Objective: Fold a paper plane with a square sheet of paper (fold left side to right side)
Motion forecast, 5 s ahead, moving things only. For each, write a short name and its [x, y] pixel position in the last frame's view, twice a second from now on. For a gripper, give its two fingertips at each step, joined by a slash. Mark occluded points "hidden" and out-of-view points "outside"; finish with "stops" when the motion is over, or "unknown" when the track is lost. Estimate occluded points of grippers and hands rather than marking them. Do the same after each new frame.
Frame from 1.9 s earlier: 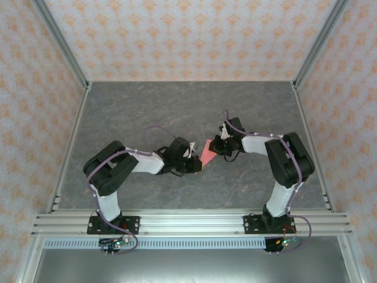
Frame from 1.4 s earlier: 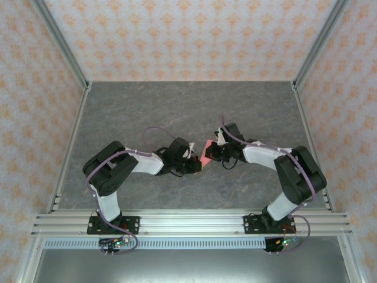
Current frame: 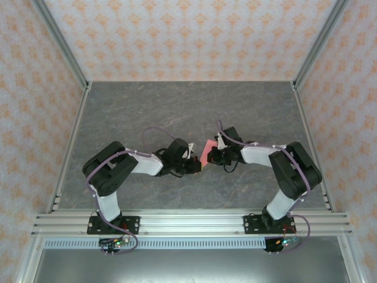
pink folded paper: [207, 153] [211, 151] [215, 149] [215, 149] [215, 149] [215, 148] [204, 153] [206, 163] stops
robot's left gripper: [201, 169]/[202, 169] [201, 170]/[201, 170] [196, 174]/[197, 173] [183, 167]/[189, 167] [174, 157]/[183, 157] [171, 157]/[181, 156] [167, 156]/[177, 156] [165, 155]/[176, 155] [164, 155]/[175, 155] [161, 156]/[172, 156] [160, 156]/[171, 156]
robot's right gripper: [209, 160]/[209, 160] [218, 153]/[218, 153] [226, 147]/[227, 147] [227, 137]/[237, 142] [207, 146]/[221, 148] [219, 148]/[219, 148] [207, 147]/[207, 147] [218, 163]/[225, 164] [209, 160]/[220, 159] [207, 166]/[217, 164] [212, 168]/[215, 167]

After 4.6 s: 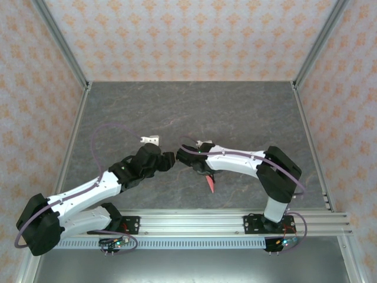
pink folded paper: [207, 166] [207, 166] [197, 152] [198, 157] [199, 162] [199, 166] [200, 165] [200, 165] [201, 164] [202, 163] [204, 163]
robot's left gripper: [161, 156]/[172, 155] [160, 157]/[171, 156] [158, 158]/[170, 157] [156, 157]/[168, 157] [156, 157]/[169, 157] [146, 158]/[160, 156] stops
robot's right gripper: [208, 166]/[217, 165] [213, 167]/[214, 167] [205, 152]/[205, 152] [212, 164]/[214, 164] [207, 159]/[215, 158] [193, 175]/[203, 173] [200, 174]/[211, 169] [202, 171]/[213, 167] [199, 172]/[211, 167] [192, 172]/[204, 167] [197, 170]/[209, 165]

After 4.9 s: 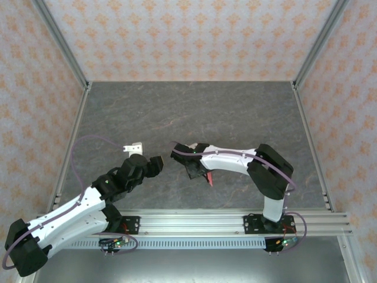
pink folded paper: [203, 163] [206, 163] [209, 162] [211, 160] [214, 159] [216, 159] [219, 158] [220, 157] [221, 146] [215, 128] [213, 128]
robot's left gripper: [145, 160]/[159, 158] [145, 160]/[159, 158] [145, 161]/[160, 159] [145, 161]/[160, 159] [145, 161]/[160, 159] [145, 161]/[160, 159] [145, 161]/[160, 160] [146, 161]/[160, 160] [148, 155]/[166, 154] [152, 155]/[171, 155] [153, 155]/[171, 156]
robot's right gripper: [195, 171]/[207, 166] [202, 170]/[212, 166] [203, 168]/[213, 164] [206, 167]/[212, 164] [216, 161]/[216, 161] [218, 163]/[219, 163] [216, 164]/[220, 163] [220, 163]/[223, 163] [221, 152]/[221, 152] [212, 131]/[213, 131] [210, 135]/[214, 135]

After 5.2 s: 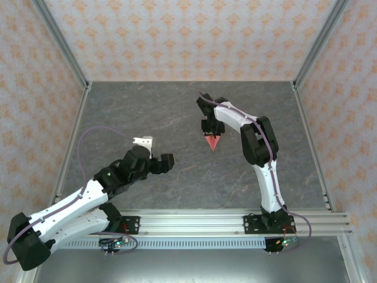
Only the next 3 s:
robot's left gripper: [153, 155]/[171, 156] [154, 156]/[172, 157] [147, 153]/[168, 154] [115, 143]/[138, 137] [101, 143]/[124, 136] [104, 142]/[126, 137] [112, 132]/[133, 130]
robot's right gripper: [210, 135]/[214, 135] [209, 135]/[215, 135] [210, 131]/[220, 130] [233, 122]/[255, 124] [264, 144]/[285, 152] [255, 131]/[276, 136] [256, 129]/[276, 135]

